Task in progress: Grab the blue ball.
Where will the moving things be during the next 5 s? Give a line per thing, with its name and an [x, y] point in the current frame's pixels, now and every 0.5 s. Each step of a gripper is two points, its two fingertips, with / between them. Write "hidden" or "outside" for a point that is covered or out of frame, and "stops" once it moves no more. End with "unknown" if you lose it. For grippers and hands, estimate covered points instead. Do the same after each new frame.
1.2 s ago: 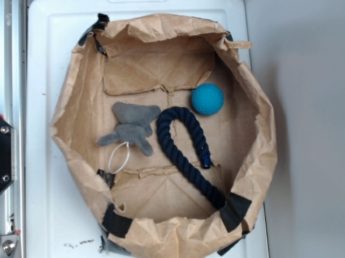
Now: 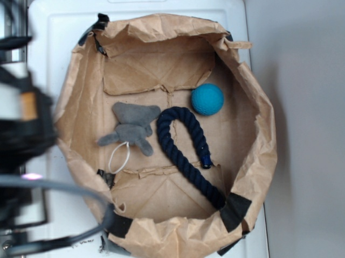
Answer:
black robot gripper: [30, 175]/[27, 108] [105, 161]/[104, 98] [151, 153]/[151, 92] [165, 149]/[164, 89] [188, 142]/[186, 83] [207, 134]/[202, 77] [212, 129]/[202, 75] [200, 129]/[188, 78] [191, 121]/[183, 86] [206, 130]/[198, 86] [220, 135]/[213, 86]

